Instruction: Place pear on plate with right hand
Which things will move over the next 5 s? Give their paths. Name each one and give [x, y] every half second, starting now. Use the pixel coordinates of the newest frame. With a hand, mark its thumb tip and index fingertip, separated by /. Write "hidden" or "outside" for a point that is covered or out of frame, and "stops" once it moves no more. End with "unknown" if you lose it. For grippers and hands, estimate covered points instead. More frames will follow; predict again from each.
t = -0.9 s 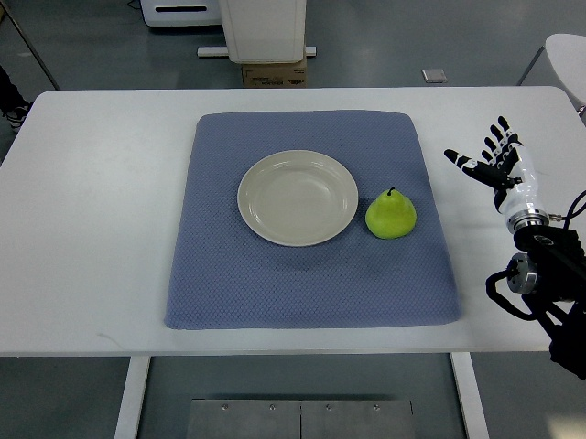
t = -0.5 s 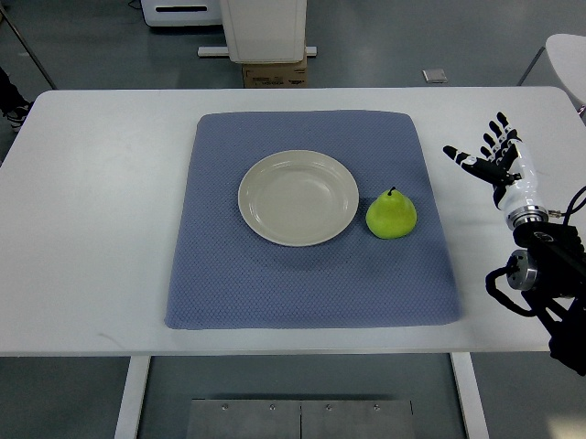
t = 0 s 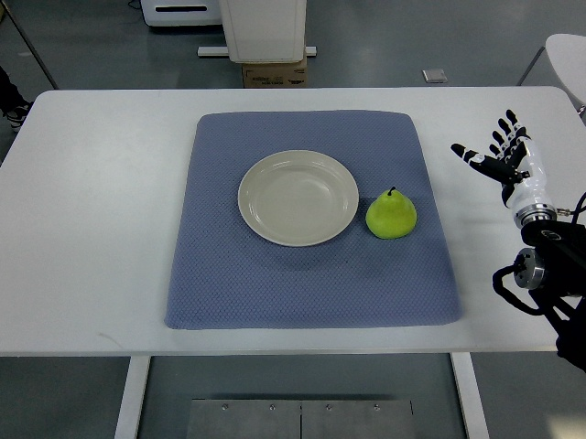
green pear: [391, 215] [391, 215] [391, 215] [391, 215] [391, 215] [391, 215] [391, 215] [391, 215] [391, 214] [393, 203] [390, 168]
black and white robot hand: [452, 146]/[508, 111] [450, 147]/[505, 112] [458, 156]/[510, 116] [464, 185]/[514, 139] [448, 215]/[494, 159] [412, 225]/[450, 156] [389, 230]/[420, 154] [378, 233]/[405, 158] [368, 238]/[390, 165] [371, 223]/[382, 180] [368, 189]/[379, 145]

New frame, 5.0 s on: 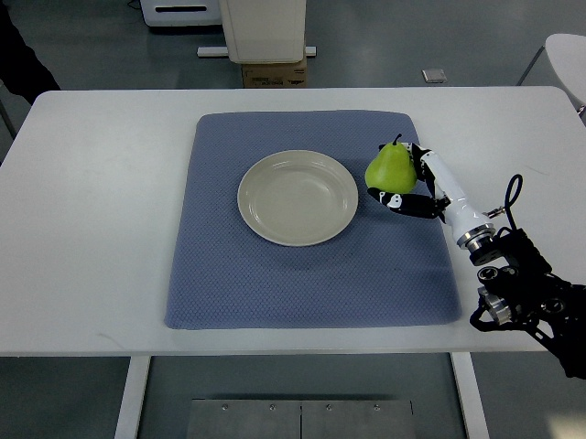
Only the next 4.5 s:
green pear: [391, 169] [364, 143] [316, 152] [297, 167] [298, 180] [303, 194] [306, 201] stops
black and white robot hand: [369, 190]/[380, 146] [342, 166]/[352, 119] [294, 175]/[302, 128] [276, 191]/[281, 143] [278, 204]/[282, 157] [284, 214]/[296, 147] [291, 218]/[306, 138] [328, 212]/[344, 132] [375, 188]/[406, 116] [416, 153]/[468, 99]

